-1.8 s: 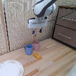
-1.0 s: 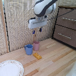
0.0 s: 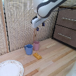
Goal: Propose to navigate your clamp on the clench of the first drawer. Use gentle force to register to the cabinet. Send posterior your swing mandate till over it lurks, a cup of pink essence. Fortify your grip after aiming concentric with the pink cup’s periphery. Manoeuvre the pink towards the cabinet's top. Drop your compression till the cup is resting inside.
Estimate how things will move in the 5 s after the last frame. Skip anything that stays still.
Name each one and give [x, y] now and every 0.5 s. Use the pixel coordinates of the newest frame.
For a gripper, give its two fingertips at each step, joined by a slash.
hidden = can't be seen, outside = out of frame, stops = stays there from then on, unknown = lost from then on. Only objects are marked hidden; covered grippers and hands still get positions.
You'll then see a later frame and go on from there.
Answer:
gripper: [43, 26]/[38, 29] [45, 26]/[41, 30] [47, 25]/[43, 30] [49, 24]/[46, 30] [51, 21]/[48, 27] [56, 16]/[53, 23] [61, 15]/[58, 22] [65, 16]/[62, 23] [67, 16]/[64, 23] [67, 18]/[65, 24] [68, 18]/[66, 24]

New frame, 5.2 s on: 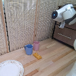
brown fabric drawer: [67, 19] [67, 19] [66, 19] [66, 20] [65, 21] [65, 21] [64, 22] [64, 22] stops
gripper: [68, 18]/[66, 22] [68, 19]/[67, 20] [65, 20]/[64, 21] [65, 20]/[65, 21] [64, 20]/[63, 21] [65, 19]/[64, 20] [60, 21]/[60, 22] [60, 21]/[59, 24] [58, 17]/[56, 24] [55, 20]/[53, 27] [53, 23]/[49, 30]

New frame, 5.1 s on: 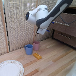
pink cup: [36, 46] [36, 46] [36, 46] [36, 46] [36, 46] [36, 46] [36, 46] [36, 46] [36, 46] [37, 45] [38, 41]
gripper: [52, 24]/[49, 30] [51, 27]/[46, 33] [50, 28]/[45, 33] [49, 30]/[43, 34] [48, 31]/[42, 35] [46, 34]/[40, 36] [44, 39]/[37, 40] [42, 44]/[36, 45] [42, 45]/[37, 46] [40, 45]/[38, 45] [40, 41]/[40, 41]

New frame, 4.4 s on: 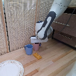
pink cup: [36, 46] [38, 42] [39, 38] [40, 33] [42, 29] [43, 21] [44, 13] [46, 5] [53, 2] [60, 0] [64, 2]
gripper: [40, 45]/[38, 46] [40, 42]/[39, 42] [42, 36]/[42, 36] [44, 32]/[44, 32] [45, 28]/[45, 28] [46, 21]/[46, 21] [47, 13]/[47, 13] [50, 4]/[50, 5] outside outside outside

